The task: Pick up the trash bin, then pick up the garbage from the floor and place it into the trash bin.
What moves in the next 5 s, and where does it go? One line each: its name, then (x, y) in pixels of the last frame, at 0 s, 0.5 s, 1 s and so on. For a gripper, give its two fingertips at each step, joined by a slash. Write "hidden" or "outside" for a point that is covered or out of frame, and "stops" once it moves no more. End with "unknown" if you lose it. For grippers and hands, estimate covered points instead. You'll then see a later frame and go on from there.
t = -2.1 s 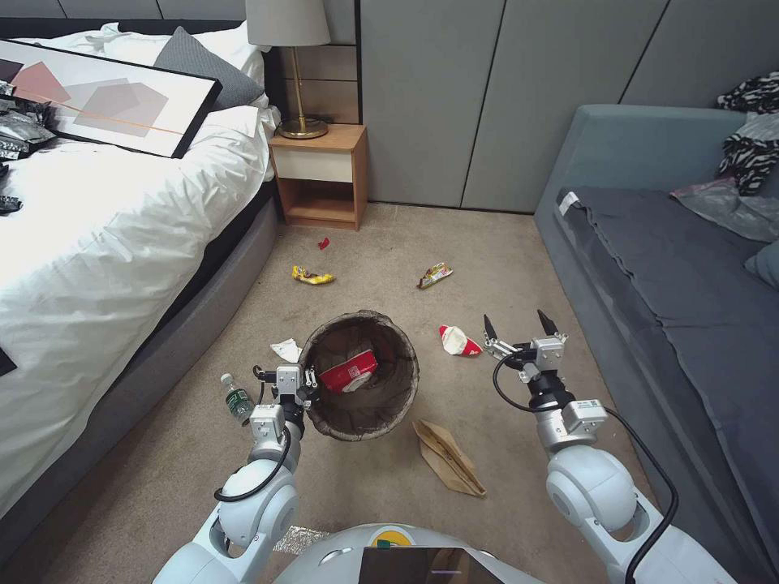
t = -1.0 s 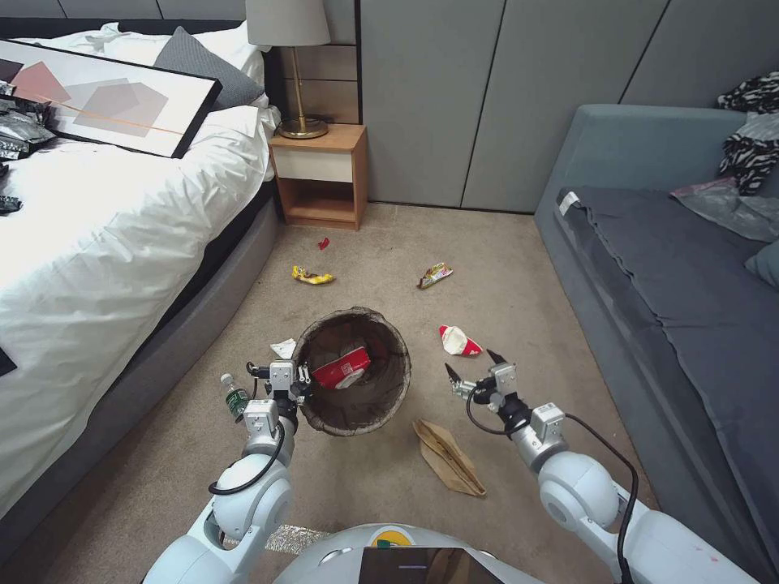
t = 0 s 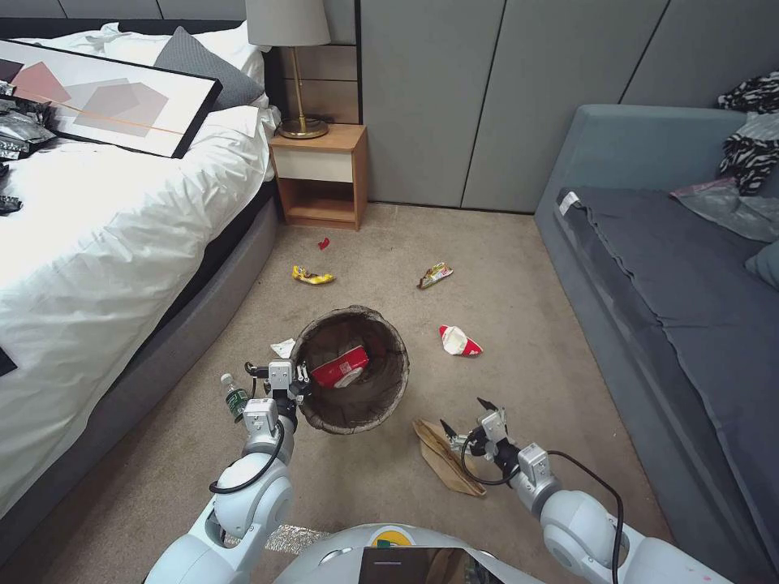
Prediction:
round trash bin with dark liner: (349, 370) (349, 368) (348, 367) (348, 366) (349, 365) (349, 365) (350, 364) (354, 368) (361, 378) (369, 388) (375, 394)
brown paper bag: (448, 459) (448, 459) (448, 459) (448, 459) (448, 459) (448, 458) (447, 452) (448, 422) (451, 354) (454, 286) (436, 274)
robot's left gripper: (304, 348)/(305, 348) (302, 347)/(303, 347) (302, 346)/(303, 346) (303, 345)/(304, 345) (303, 345)/(304, 345) (303, 344)/(304, 344) (303, 344)/(305, 344) (304, 343)/(306, 343) (314, 351)/(315, 351) (326, 365)/(327, 365) (335, 373)/(335, 373)
robot's right gripper: (477, 402)/(442, 423) (474, 427)/(440, 449) (469, 438)/(436, 459) (470, 439)/(438, 458) (465, 444)/(434, 464) (460, 448)/(434, 465) (453, 447)/(443, 453) (451, 444)/(451, 444) (484, 353)/(484, 353) (498, 268)/(498, 268) (444, 269)/(444, 269)

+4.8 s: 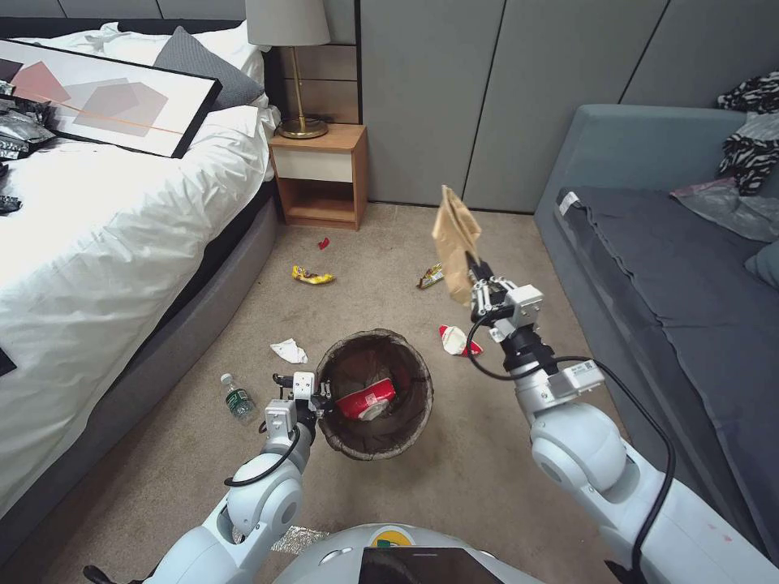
brown paper bag: (456, 246) (405, 317) (365, 376) (368, 392) (361, 409) (359, 404) (355, 398) stops
crushed red and white paper cup: (459, 341) (459, 341) (459, 341) (459, 341) (459, 341) (459, 341) (459, 341) (459, 341) (465, 370) (472, 406) (489, 472)
yellow and silver snack wrapper: (435, 275) (435, 275) (435, 275) (435, 275) (435, 275) (435, 275) (435, 275) (435, 275) (438, 294) (443, 318) (450, 356)
robot's right gripper: (471, 255)/(471, 255) (398, 320)/(398, 321) (380, 370)/(379, 371) (388, 378)/(377, 389) (399, 356)/(366, 386) (506, 270)/(454, 280) (562, 317)/(508, 317) (555, 345)/(502, 345) (548, 342)/(496, 342) (548, 339)/(496, 339) (550, 335)/(498, 335)

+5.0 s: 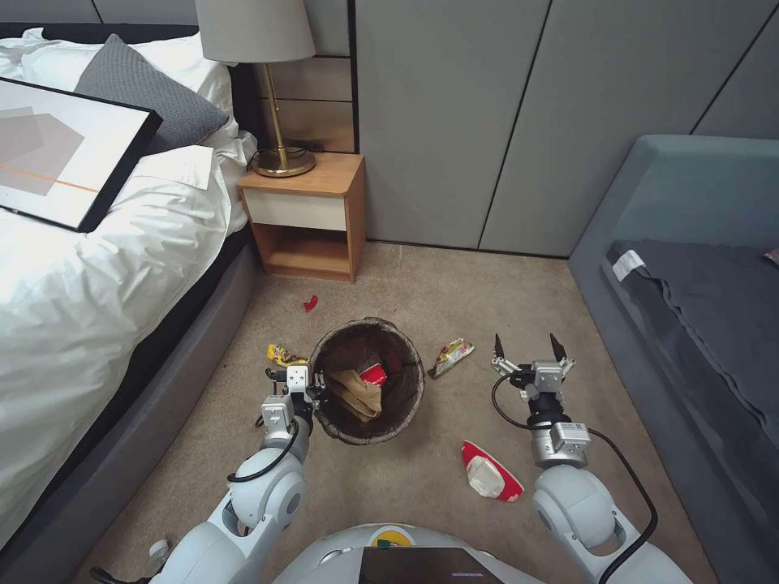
crushed red and white paper cup: (489, 472) (489, 468) (489, 468) (489, 468) (489, 468) (489, 468) (490, 466) (493, 460) (496, 447) (495, 396) (479, 350)
robot's left gripper: (322, 360)/(323, 360) (322, 361)/(323, 361) (322, 363)/(323, 363) (324, 362)/(325, 362) (324, 363)/(325, 363) (326, 362)/(327, 362) (326, 362)/(327, 362) (326, 360)/(327, 360) (326, 360)/(327, 360) (328, 360)/(329, 360) (335, 371)/(336, 371)
robot's right gripper: (550, 335)/(498, 335) (545, 342)/(497, 343) (527, 356)/(488, 367) (531, 397)/(497, 414) (514, 426)/(482, 448) (500, 450)/(470, 475) (499, 455)/(470, 480) (497, 458)/(478, 474) (484, 451)/(481, 454) (491, 402)/(491, 402) (487, 312)/(487, 312)

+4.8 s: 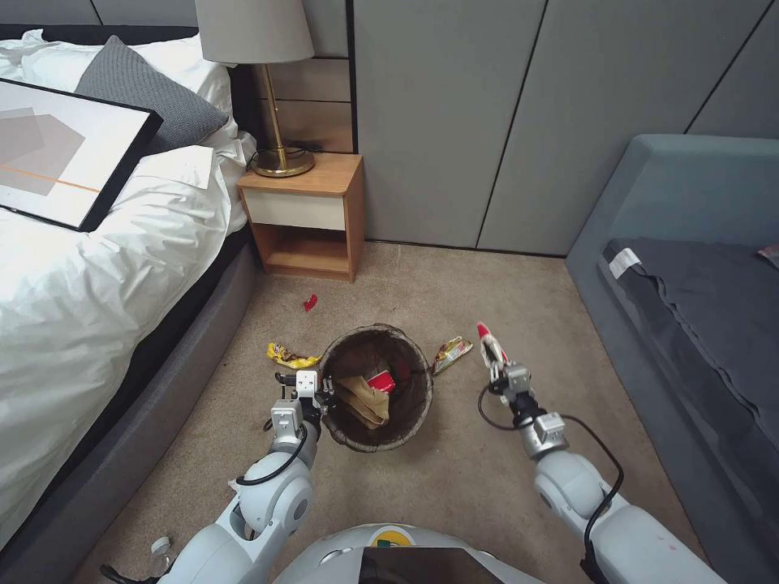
round trash bin with dark liner: (375, 387) (381, 393) (388, 399) (392, 401) (393, 397) (393, 397) (391, 395) (386, 392) (379, 388) stops
brown paper bag: (363, 401) (369, 407) (376, 413) (379, 415) (379, 412) (379, 411) (379, 410) (376, 407) (371, 403) stops
crushed red and white paper cup: (493, 353) (459, 346) (426, 339) (401, 347) (390, 379) (376, 400) (369, 405) (368, 402) (362, 399) stops
robot's left gripper: (331, 365)/(332, 365) (340, 375)/(341, 375) (345, 377)/(347, 377) (348, 377)/(349, 377) (349, 373)/(350, 373) (349, 372)/(350, 372) (349, 371)/(350, 371) (342, 370)/(344, 370) (333, 365)/(334, 365) stops
robot's right gripper: (487, 342)/(486, 343) (476, 276)/(475, 276) (445, 281)/(445, 282) (418, 309)/(418, 309) (377, 390)/(377, 390) (394, 373)/(379, 388) (411, 351)/(373, 385) (525, 285)/(469, 295) (589, 317)/(529, 315) (579, 349)/(521, 345) (574, 346)/(517, 343)

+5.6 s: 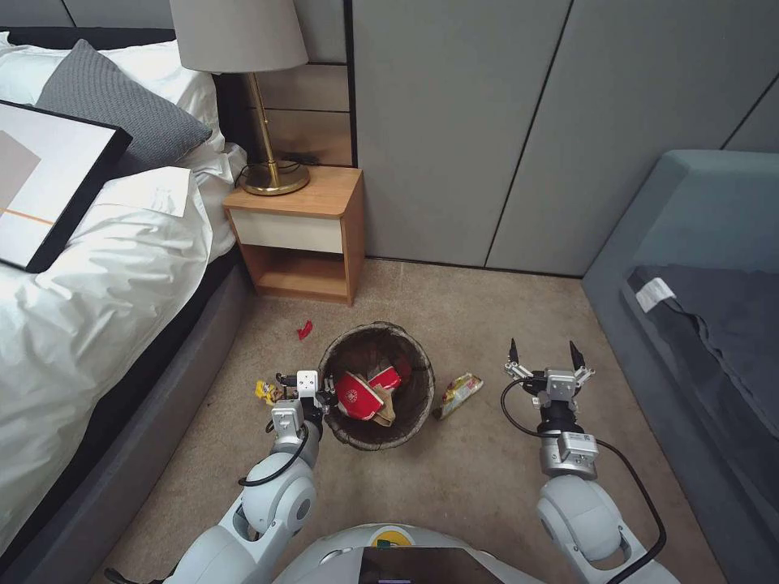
yellow and silver snack wrapper: (458, 394) (461, 414) stops
robot's right gripper: (570, 343)/(514, 339) (573, 339)/(517, 336) (566, 338)/(512, 335) (530, 363)/(486, 359) (499, 373)/(462, 364) (485, 381)/(450, 372) (481, 391)/(446, 380) (485, 399)/(449, 387) (482, 402)/(448, 389) (487, 408)/(453, 396) (483, 408)/(450, 397)

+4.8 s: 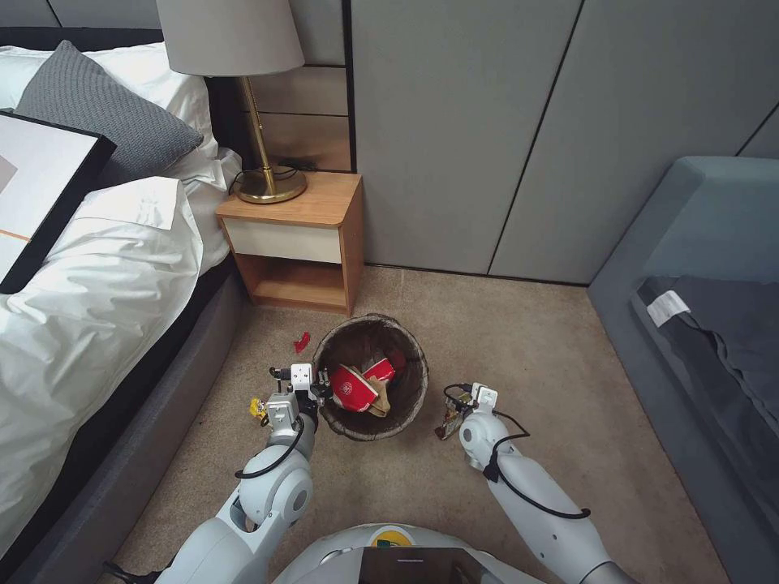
yellow and silver snack wrapper: (461, 414) (466, 421) hidden hidden (504, 309) (464, 266) (416, 286) (377, 330) (380, 351) (379, 369) (362, 375)
robot's right gripper: (485, 407)/(452, 395) (479, 408)/(454, 399) (473, 405)/(465, 402) (472, 391)/(472, 391) (503, 302)/(503, 302) (461, 254)/(461, 254) (400, 289)/(400, 289) (362, 334)/(362, 334) (364, 355)/(363, 356) (373, 351)/(354, 367) (396, 319)/(356, 348)

